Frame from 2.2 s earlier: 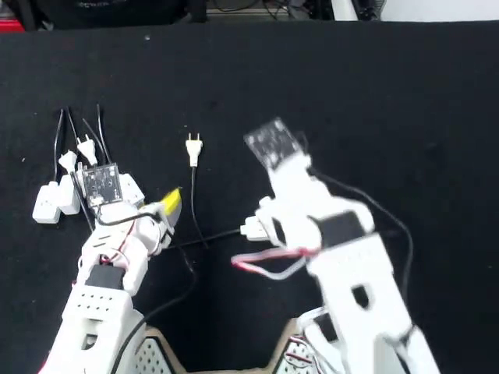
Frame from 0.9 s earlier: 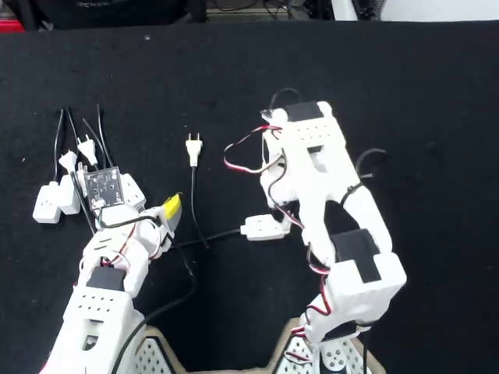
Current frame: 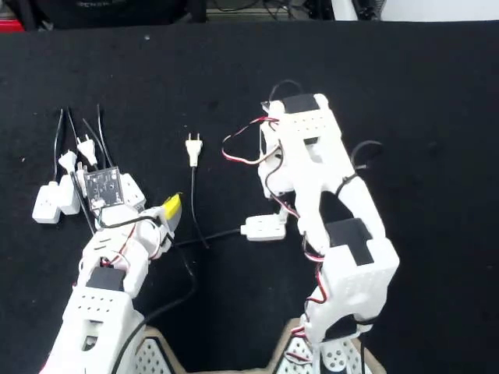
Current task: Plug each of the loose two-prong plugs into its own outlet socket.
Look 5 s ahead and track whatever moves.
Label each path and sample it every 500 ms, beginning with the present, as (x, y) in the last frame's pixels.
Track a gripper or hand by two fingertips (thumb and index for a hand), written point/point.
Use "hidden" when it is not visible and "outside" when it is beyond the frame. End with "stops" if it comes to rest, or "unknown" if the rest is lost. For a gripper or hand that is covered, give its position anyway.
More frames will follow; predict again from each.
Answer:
white outlet socket with black cord: (263, 228) (263, 228) (263, 228) (263, 228) (263, 228) (263, 228) (262, 227) (271, 218) (321, 180) (371, 142) (427, 133)
white two-prong plug with black cord: (193, 153) (193, 153) (193, 153) (193, 153) (193, 153) (193, 153) (193, 153) (195, 149) (203, 131) (211, 113) (214, 106)
right gripper: (280, 212)/(290, 210) (279, 212)/(289, 210) (280, 219)/(290, 217) (277, 220)/(287, 219) (276, 221)/(286, 219) (273, 225)/(280, 220) (268, 229)/(272, 220) (275, 224)/(276, 213) (323, 186)/(329, 180) (372, 149)/(382, 147) (426, 139)/(438, 140)

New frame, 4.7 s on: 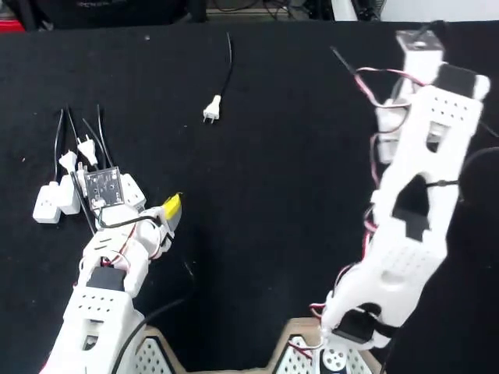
white outlet socket with black cord: (391, 126) (443, 138) (459, 149) (456, 152) (448, 161) (450, 175) hidden hidden (450, 175) stops
left gripper: (180, 193)/(177, 199) (180, 193)/(177, 199) (180, 193)/(177, 199) (180, 193)/(177, 199) (180, 193)/(177, 199) (180, 193)/(177, 199) (183, 189)/(180, 196) (200, 170)/(196, 177) (217, 151)/(212, 157) (198, 94)/(194, 101) (201, 77)/(193, 81)
right gripper: (391, 134)/(403, 133) (441, 143)/(453, 144) (457, 152)/(468, 154) (453, 156)/(466, 158) (444, 161)/(461, 164) (439, 144)/(464, 150) (422, 110)/(445, 115) (376, 159)/(397, 161) (331, 209)/(349, 206) (313, 211)/(328, 208) (306, 212)/(320, 209)
human hand: outside outside outside outside outside outside outside outside outside (165, 365)/(134, 343) (188, 363)/(187, 327)

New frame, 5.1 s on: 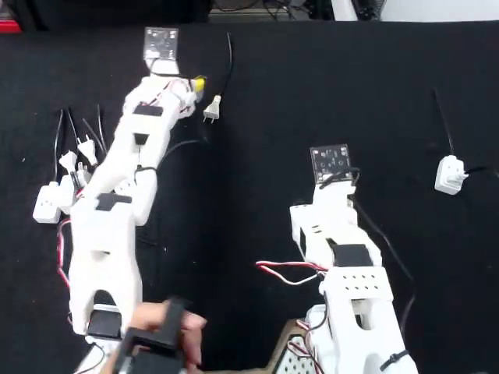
white two-prong plug with black cord: (214, 106) (213, 109) (211, 109) (205, 111) (187, 119) (169, 127) (143, 138) (128, 126) (125, 115) (125, 115) (123, 119)
left gripper: (204, 79)/(195, 83) (211, 99)/(199, 101) (209, 100)/(200, 103) (204, 98)/(196, 103) (193, 106)/(184, 110) (182, 115)/(172, 117) (153, 130)/(143, 131) (144, 117)/(127, 117) (145, 112)/(125, 106) (145, 120)/(124, 109) (140, 124)/(124, 113)
human hand: (196, 363)/(204, 322) (191, 371)/(208, 340) (187, 372)/(197, 330) (184, 372)/(185, 316) outside outside outside (45, 372)/(53, 319) outside (78, 366)/(86, 351) outside

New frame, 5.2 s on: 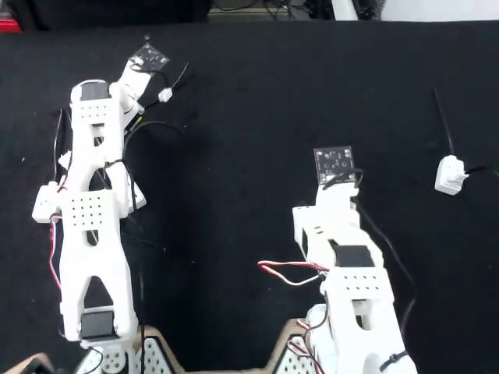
white two-prong plug with black cord: (122, 122) (114, 133) (114, 133) (114, 135) (117, 144) (115, 156) (99, 169) (95, 179) stops
left gripper: (137, 125)/(125, 115) (117, 133)/(108, 125) (120, 138)/(108, 127) (123, 142)/(110, 131) (126, 145)/(114, 138) (121, 149)/(110, 147) (102, 164)/(91, 164) (66, 176)/(45, 177) (58, 191)/(34, 189) (58, 207)/(34, 202) (63, 207)/(38, 205)

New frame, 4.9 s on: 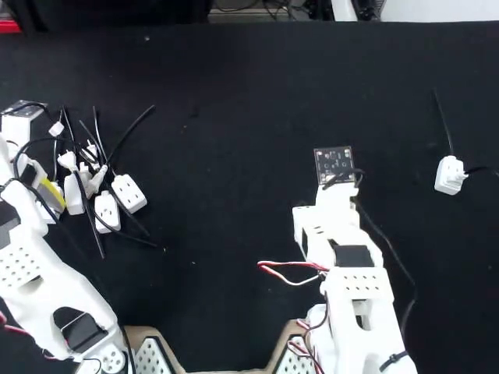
white outlet socket with black cord: (49, 202) (44, 199) hidden hidden (204, 222) (218, 226) (182, 195) (169, 184) (169, 184) (169, 184) (174, 187)
white outlet socket with black cord: (75, 193) (71, 192) (70, 192) (70, 192) (70, 192) (70, 192) (70, 192) (70, 192) (62, 193) (55, 194) (48, 195)
white two-prong plug with black cord: (69, 162) (69, 162) (69, 162) (69, 162) (69, 162) (69, 162) (69, 162) hidden hidden hidden (56, 162)
white outlet socket with black cord: (107, 211) (107, 211) (107, 211) (107, 211) (107, 211) (107, 211) hidden (107, 211) (98, 214) (88, 217) (81, 220)
white outlet socket with black cord: (129, 192) (129, 192) (129, 192) (129, 192) (129, 192) (129, 192) hidden (129, 192) (124, 195) (120, 197) (116, 199)
left gripper: (64, 206)/(38, 205) (58, 210)/(36, 206) (9, 198)/(0, 198) (20, 158)/(0, 164) (221, 221)/(200, 216) (232, 233)/(209, 226) (193, 192)/(172, 185) (150, 173)/(117, 175) (154, 169)/(120, 171) (157, 166)/(123, 168) (165, 166)/(132, 167)
right gripper: (309, 213)/(322, 210) (309, 213)/(322, 210) (309, 213)/(322, 210) (324, 213)/(338, 210) (332, 213)/(345, 211) stops

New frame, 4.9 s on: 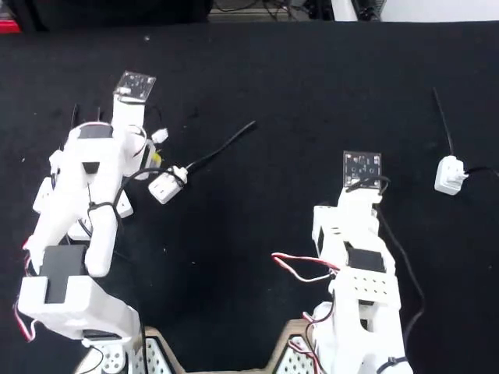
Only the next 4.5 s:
white outlet socket with black cord: (169, 184) (195, 198) (221, 211) (221, 211) (221, 211) (220, 211) (219, 211) (218, 210) (205, 211) (202, 211)
left gripper: (159, 163)/(125, 164) (187, 180)/(161, 180) (214, 197)/(198, 195) (224, 184)/(207, 182) (230, 176)/(213, 176) (229, 174)/(207, 179) (228, 174)/(199, 183) (226, 173)/(190, 187) (186, 188)/(153, 198) (169, 185)/(134, 193)

